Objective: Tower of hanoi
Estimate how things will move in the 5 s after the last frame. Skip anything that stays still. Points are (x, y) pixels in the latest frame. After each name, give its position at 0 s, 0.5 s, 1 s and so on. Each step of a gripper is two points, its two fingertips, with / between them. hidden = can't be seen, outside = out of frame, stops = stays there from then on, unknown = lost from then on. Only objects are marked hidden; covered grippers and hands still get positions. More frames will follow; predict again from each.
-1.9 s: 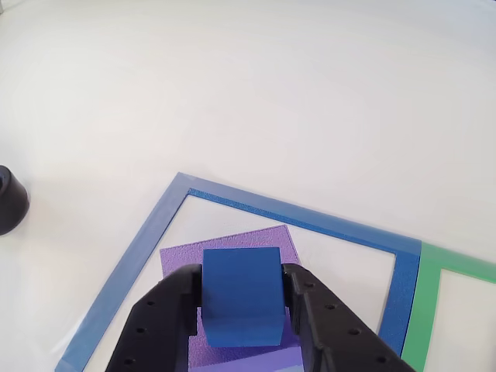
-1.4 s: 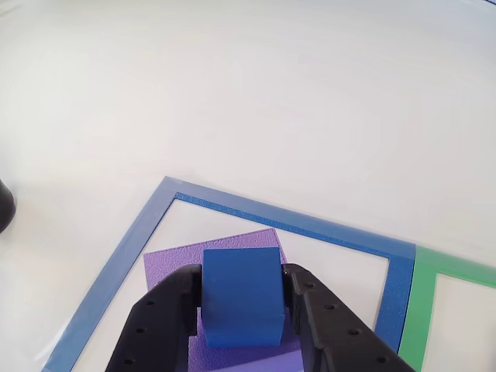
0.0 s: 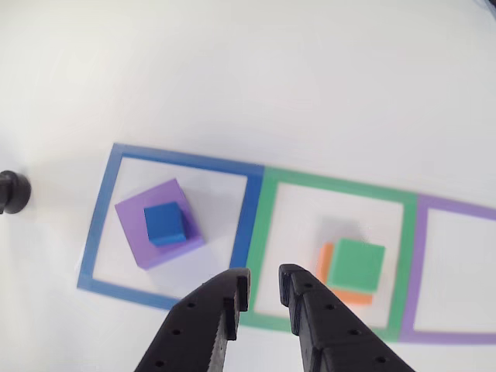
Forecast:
small blue cube: (165, 224) (101, 171) (19, 188) hidden hidden hidden hidden hidden hidden hidden (11, 330)
green cube: (356, 266) (261, 173) (185, 174) (175, 252) (177, 269) (179, 287) (197, 300) (224, 301) (225, 288) stops
orange block: (346, 274) (259, 184) (189, 189) (182, 274) (185, 299) (188, 323) (204, 343) (230, 349) (242, 332) (247, 347) (233, 353)
black robot gripper: (245, 270)/(284, 266) (231, 269)/(284, 266) (150, 268)/(284, 266) (58, 278)/(284, 266) (49, 280)/(284, 266) (39, 281)/(284, 266) (56, 278)/(284, 266) (110, 269)/(285, 266) (129, 268)/(287, 266) (154, 266)/(288, 266) (164, 266)/(288, 266)

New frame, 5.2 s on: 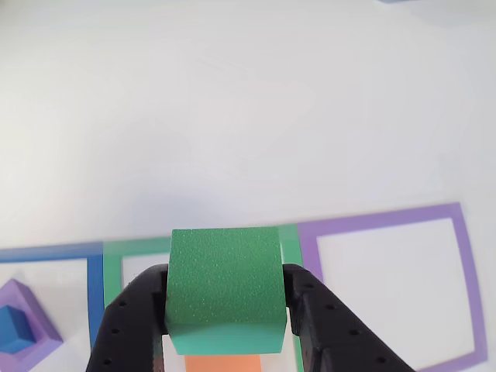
small blue cube: (11, 330) (43, 238) hidden hidden hidden hidden hidden hidden hidden hidden (54, 170)
green cube: (226, 291) (226, 291) (226, 291) (226, 291) (226, 291) (226, 291) (226, 291) (226, 293) (257, 253) (309, 184) (363, 135)
orange block: (222, 353) (178, 228) (103, 268) (23, 370) hidden hidden hidden hidden hidden hidden (216, 164)
black robot gripper: (164, 266)/(288, 266) (164, 266)/(288, 266) (164, 266)/(288, 266) (164, 266)/(288, 266) (164, 266)/(288, 266) (164, 266)/(288, 266) (164, 266)/(288, 266) (155, 266)/(287, 266) (175, 267)/(286, 266) (214, 269)/(285, 266) (241, 269)/(284, 266)

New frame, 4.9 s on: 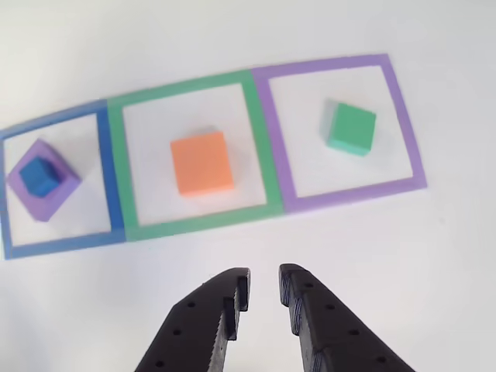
small blue cube: (40, 177) (108, 144) (175, 112) (155, 207) (152, 244) (165, 255) (188, 269) (204, 282) (217, 287) (221, 287) (243, 287)
green cube: (351, 129) (410, 160) (470, 190) hidden hidden hidden hidden hidden hidden hidden hidden
orange block: (202, 164) (272, 166) (341, 168) (391, 286) (441, 343) (471, 360) (492, 370) (494, 370) (494, 370) hidden hidden
black robot gripper: (245, 270)/(284, 266) (227, 268)/(284, 266) (210, 267)/(284, 266) (123, 268)/(284, 266) (111, 269)/(284, 266) (108, 269)/(284, 266) (105, 270)/(284, 266) (104, 270)/(284, 266) (119, 269)/(284, 266) (174, 266)/(285, 266) (195, 267)/(289, 266)

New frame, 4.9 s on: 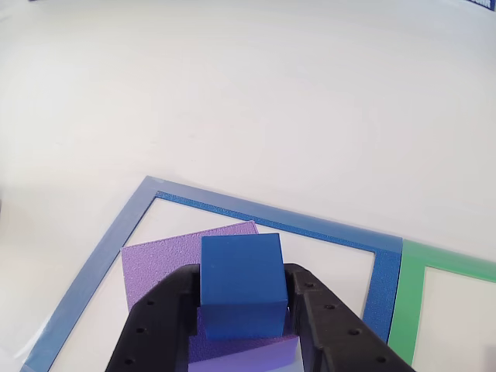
green cube: hidden hidden hidden (453, 256) (400, 222) (341, 204) (283, 186) (236, 226) (207, 296) (222, 328) (234, 339)
orange block: hidden hidden (429, 370) (327, 249) (278, 233) (218, 239) (157, 244) (77, 300) (3, 370) hidden hidden

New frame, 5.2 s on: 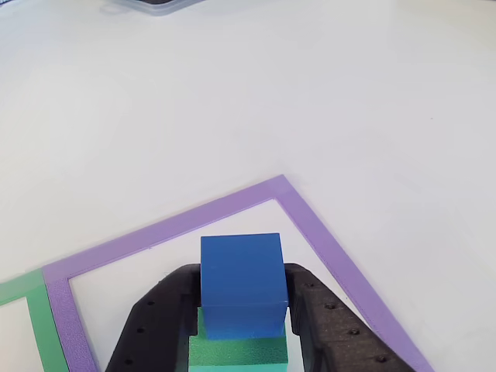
small blue cube: (243, 287) (243, 287) (260, 292) (277, 298) (312, 267) (372, 164) (399, 157) (434, 198) (464, 212) (478, 204) (492, 185)
green cube: (237, 339) (240, 330) (256, 322) (274, 314) (306, 274) (363, 173) (386, 169) (417, 220) (444, 243) (457, 240) (476, 224)
orange block: hidden hidden hidden hidden (156, 327) (234, 197) (219, 202) (201, 269) (186, 303) (169, 310) (176, 292)
black robot gripper: (195, 267)/(289, 266) (195, 267)/(289, 266) (189, 267)/(287, 266) (183, 267)/(286, 266) (197, 267)/(284, 266) (236, 269)/(284, 266) (120, 274)/(284, 266) (42, 281)/(284, 266) (32, 284)/(284, 266) (25, 286)/(284, 266) (25, 286)/(284, 266)

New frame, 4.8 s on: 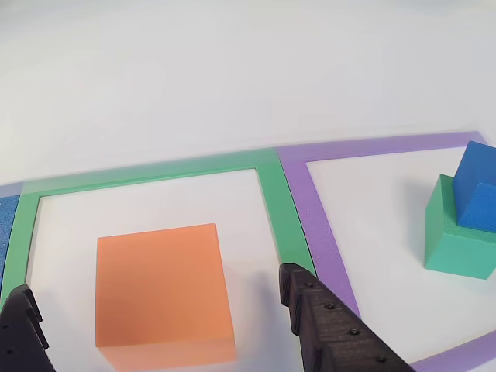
small blue cube: (487, 188) (494, 184) (494, 185) hidden hidden (456, 228) (469, 235) hidden hidden hidden hidden
green cube: (463, 227) (489, 222) (494, 223) (488, 224) (466, 228) (445, 233) (456, 242) hidden hidden hidden hidden
orange block: (165, 298) (190, 288) (203, 286) (212, 281) stops
black robot gripper: (25, 286)/(284, 266) (51, 280)/(284, 266) (106, 270)/(286, 266) (133, 267)/(289, 266) stops

